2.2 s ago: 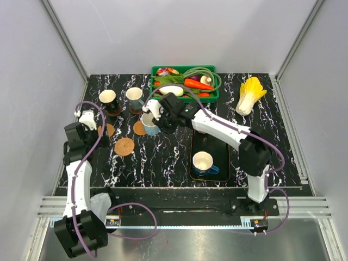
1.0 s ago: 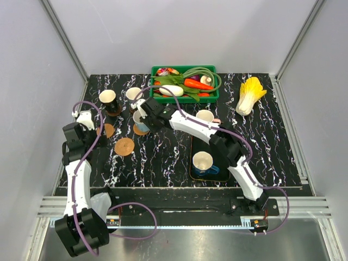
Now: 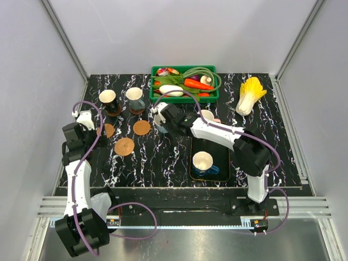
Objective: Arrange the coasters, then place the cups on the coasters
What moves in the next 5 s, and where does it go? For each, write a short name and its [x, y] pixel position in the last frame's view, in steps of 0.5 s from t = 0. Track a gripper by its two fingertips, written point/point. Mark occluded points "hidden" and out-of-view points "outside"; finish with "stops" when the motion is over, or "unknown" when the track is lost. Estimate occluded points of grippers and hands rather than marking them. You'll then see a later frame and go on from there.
light blue mug: [162, 123] [165, 122] [168, 122] [170, 121] [170, 121] [171, 121] hidden hidden hidden [171, 121] [171, 121]
robot's right gripper: [173, 132]/[175, 130] [177, 130]/[179, 128] [176, 131]/[180, 128] [172, 133]/[182, 125] [173, 132]/[182, 124] [172, 136]/[180, 129] [169, 139]/[176, 131] [170, 139]/[176, 131] [168, 142]/[174, 134] [164, 140]/[169, 132] [171, 134]/[177, 123]

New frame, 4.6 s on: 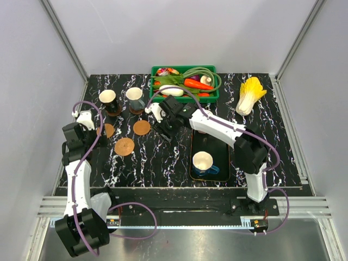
light blue mug: [171, 121] [171, 121] [171, 121] [171, 121] [171, 122] [171, 122] [171, 121] [171, 121] [172, 120] [171, 120] [159, 112]
robot's left gripper: [86, 139]/[105, 137] [92, 136]/[111, 136] [126, 120]/[143, 129] [160, 127]/[174, 137] [161, 125]/[175, 133] [159, 124]/[168, 129] [161, 125]/[170, 130] [163, 127]/[170, 132] [164, 128]/[169, 131] [165, 129]/[167, 130] [157, 123]/[159, 125]
robot's right gripper: [164, 141]/[169, 132] [181, 127]/[190, 113] [221, 127]/[238, 118] [235, 120]/[253, 115] [235, 119]/[253, 114] [233, 119]/[251, 114] [234, 122]/[252, 117] [235, 127]/[253, 121] [236, 132]/[255, 126] [237, 134]/[256, 128] [236, 138]/[254, 131]

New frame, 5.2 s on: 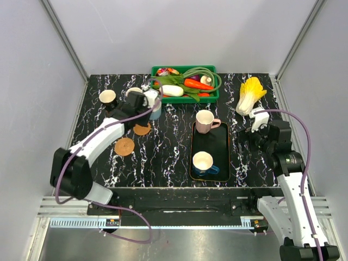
light blue mug: [153, 108] [130, 113] [110, 121] [103, 124] stops
robot's left gripper: [146, 119]/[148, 120] [107, 129]/[110, 129] [100, 136]/[103, 136] stops

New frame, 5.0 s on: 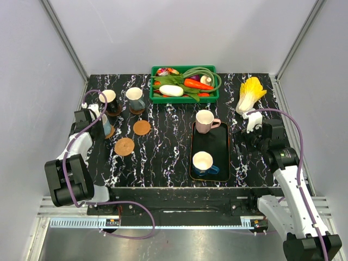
robot's left gripper: [100, 135]/[104, 134] [99, 135]/[104, 134] [97, 135]/[105, 134] [92, 134]/[110, 134] [89, 134]/[108, 134] [90, 135]/[109, 134] [91, 134]/[110, 135] stops
robot's right gripper: [234, 144]/[252, 136] [234, 144]/[252, 136] [234, 144]/[252, 136] [234, 144]/[252, 136] [234, 144]/[251, 136] [231, 139]/[247, 130] [223, 134]/[235, 121] [217, 130]/[226, 118] [214, 129]/[221, 118] [208, 137]/[212, 125] [207, 133]/[213, 122]

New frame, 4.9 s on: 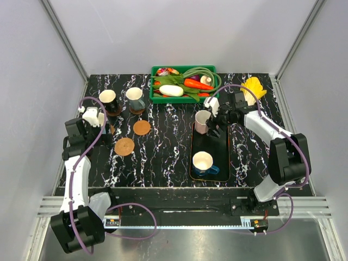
pink mug: [204, 122] [204, 122] [203, 122] [203, 122] [203, 121] [204, 119] [201, 113] [188, 109] [167, 114] [152, 121] [163, 118]
robot's right gripper: [207, 134]/[213, 122] [208, 133]/[214, 124] [208, 132]/[213, 124] [209, 131]/[212, 127] [210, 130]/[211, 128] [211, 129]/[213, 127] [210, 121]/[212, 119] [198, 118]/[200, 116] [177, 121]/[179, 119] [155, 134]/[157, 132] [172, 135]/[174, 133]

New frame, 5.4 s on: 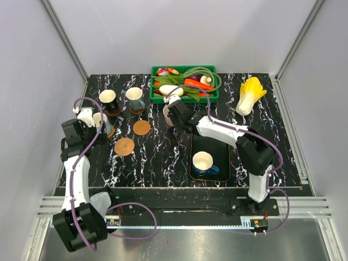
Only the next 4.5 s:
robot's left gripper: [87, 136]/[106, 135] [87, 136]/[106, 135] [87, 136]/[106, 135] [87, 136]/[106, 135] [87, 136]/[106, 135] [87, 136]/[106, 135] [87, 136]/[106, 135] [88, 135]/[107, 135] [97, 132]/[116, 134] [125, 127]/[141, 134]
robot's right gripper: [177, 125]/[179, 124] [177, 125]/[179, 124] [177, 126]/[179, 125] [174, 127]/[181, 124] [174, 129]/[182, 125] [173, 129]/[181, 125] [165, 131]/[173, 127] [162, 131]/[172, 123] [190, 115]/[206, 103] [216, 124]/[233, 116]

